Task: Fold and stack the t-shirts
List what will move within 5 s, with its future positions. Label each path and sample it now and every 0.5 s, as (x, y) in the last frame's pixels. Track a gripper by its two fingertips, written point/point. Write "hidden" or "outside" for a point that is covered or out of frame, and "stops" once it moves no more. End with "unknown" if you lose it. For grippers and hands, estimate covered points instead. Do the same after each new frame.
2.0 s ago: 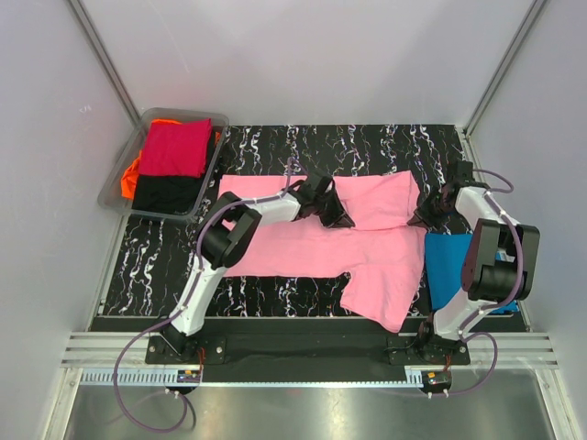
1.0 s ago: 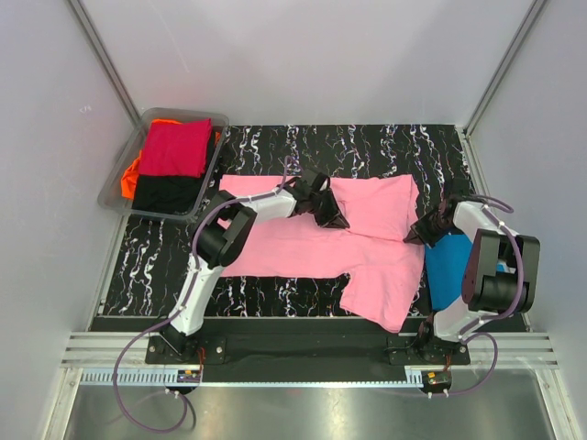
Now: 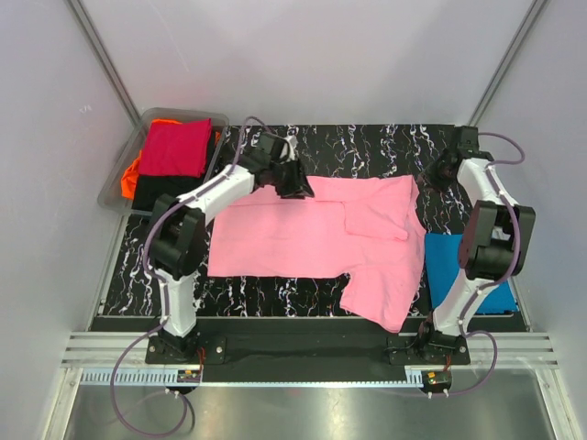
robot's left gripper: (304, 197)/(312, 194) (265, 191)/(273, 188) (260, 192)/(267, 188) (261, 191)/(270, 186) (251, 198)/(262, 194) (218, 256)/(228, 248) (204, 268)/(213, 258) (209, 270)/(214, 263) (210, 260)/(210, 260) stops
robot's right gripper: (418, 182)/(423, 187) (402, 176)/(404, 178) (407, 175)/(410, 178) (409, 160)/(420, 169) (411, 167)/(429, 179) (387, 234)/(405, 246) (384, 267)/(401, 282) (387, 262)/(404, 277) (388, 268)/(401, 279) (400, 282)/(407, 290) (401, 284)/(408, 295)

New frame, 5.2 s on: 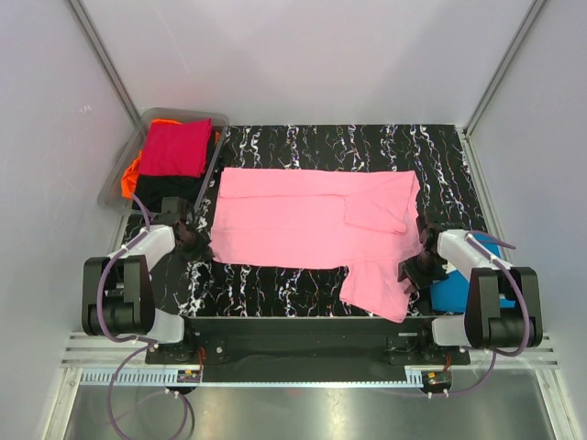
pink t-shirt: (329, 227) (329, 227) (329, 227) (329, 227) (329, 226) (328, 226) (323, 221) (318, 208) (318, 201) stops
robot's left gripper: (212, 255)/(212, 255) (213, 255)/(213, 255) (213, 251)/(213, 251) (214, 252)/(214, 252) (215, 252)/(215, 252) (212, 248)/(212, 248) (211, 254)/(211, 254) (209, 220)/(209, 220) (215, 203)/(215, 203) (216, 199)/(216, 199) (217, 198)/(217, 198)
robot's right gripper: (401, 281)/(407, 292) (405, 280)/(405, 280) (404, 275)/(407, 281) (397, 275)/(402, 289) (400, 276)/(401, 279) (403, 279)/(403, 279) (407, 248)/(407, 248) (404, 201)/(404, 201) (399, 184)/(399, 184) (402, 187)/(402, 187) (404, 185)/(404, 185)

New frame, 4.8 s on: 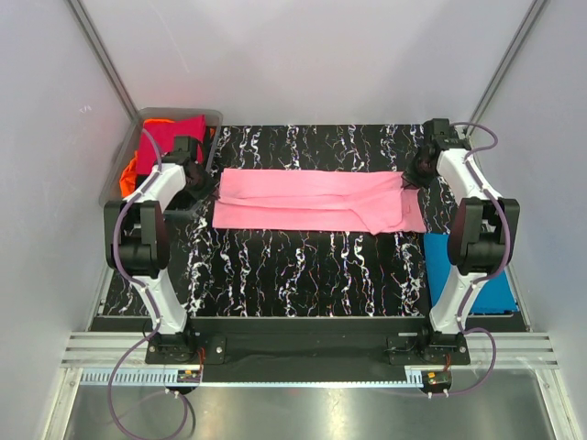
robot's left gripper: (217, 197)/(217, 197) (217, 198)/(217, 198) (217, 198)/(219, 196) (215, 198)/(225, 190) (236, 203)/(245, 200) (255, 216)/(260, 215) (255, 212)/(259, 211) (251, 223)/(256, 222) (251, 226)/(256, 225) (249, 233)/(254, 232) (246, 232)/(251, 231)
robot's right gripper: (405, 187)/(405, 187) (404, 184)/(404, 184) (403, 183)/(403, 183) (399, 169)/(411, 177) (365, 179)/(375, 183) (342, 202)/(342, 202) (343, 204)/(343, 204) (344, 196)/(344, 196) (348, 192)/(348, 192) (348, 198)/(349, 198) (346, 204)/(347, 205)

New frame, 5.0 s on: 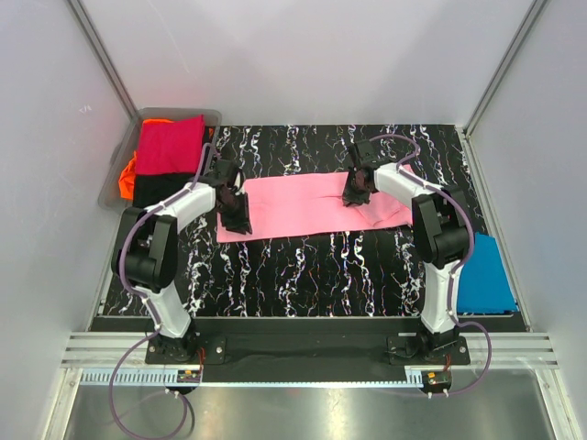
robot's left gripper: (246, 232)/(251, 231) (244, 239)/(249, 238) (243, 240)/(248, 239) (244, 239)/(254, 238) (268, 229)/(278, 228) (269, 236)/(277, 235) (267, 237)/(274, 236) (262, 236)/(274, 234) (323, 219)/(335, 214) (358, 217)/(367, 213) (360, 220)/(366, 216)
robot's right gripper: (346, 204)/(347, 205) (347, 205)/(348, 205) (343, 200)/(345, 201) (347, 203)/(359, 209) (410, 205)/(417, 211) (419, 217)/(419, 217) (421, 222)/(421, 222) (419, 215)/(428, 222) (414, 192)/(424, 201) (409, 188)/(419, 197) (408, 192)/(413, 197)

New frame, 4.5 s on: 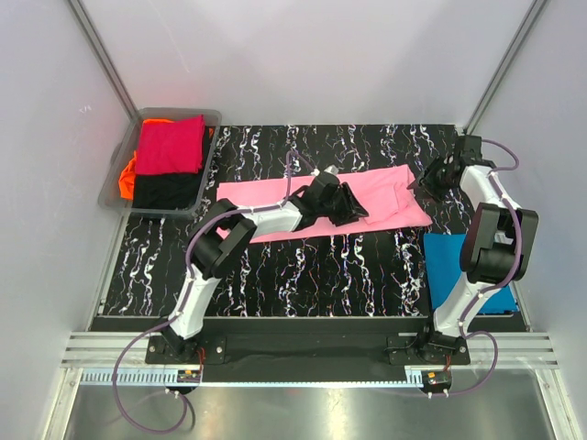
robot's left gripper: (358, 218)/(366, 213) (360, 221)/(367, 216) (366, 218)/(371, 215) (368, 216)/(369, 215) (365, 212)/(365, 212) (365, 210)/(366, 210) (357, 199)/(357, 199) (360, 197)/(360, 197) (358, 204)/(358, 204) (361, 208)/(361, 208) (344, 221)/(349, 215)
robot's right gripper: (409, 188)/(418, 197) (408, 192)/(413, 198) (405, 197)/(410, 201) (404, 201)/(410, 206) (405, 202)/(412, 208) (407, 204)/(407, 204) (409, 180)/(409, 180) (408, 175)/(408, 175) (410, 189)/(410, 189) (413, 195)/(413, 195) (414, 200)/(417, 203)

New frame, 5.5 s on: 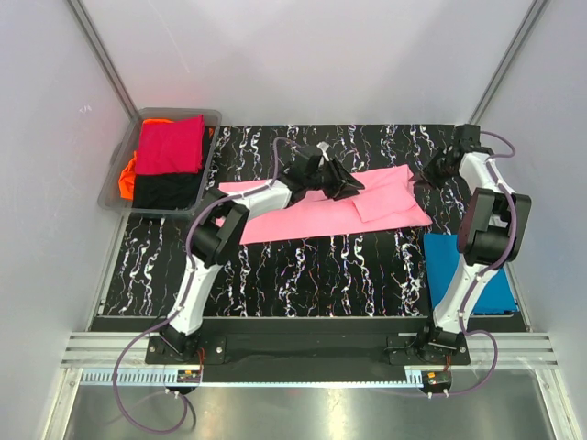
pink t-shirt: (321, 205) (321, 205) (321, 205) (321, 205) (321, 205) (321, 206) (322, 218) (324, 231) (327, 225) (327, 225) (332, 226)
robot's left gripper: (357, 191)/(362, 186) (360, 199)/(364, 194) (350, 199)/(354, 195) (337, 200)/(343, 196) (287, 215)/(296, 215) (273, 234)/(280, 234) (285, 255)/(293, 253) (323, 278)/(330, 276) (330, 264)/(344, 262) (296, 267)/(312, 266) (306, 280)/(321, 277)
robot's right gripper: (411, 181)/(413, 184) (395, 177)/(395, 177) (392, 181)/(392, 181) (397, 179)/(398, 180) (403, 172)/(418, 190) (367, 191)/(388, 209) (365, 191)/(386, 208) (358, 177)/(381, 187) (343, 159)/(366, 166) (336, 155)/(362, 161) (324, 183)/(350, 187)

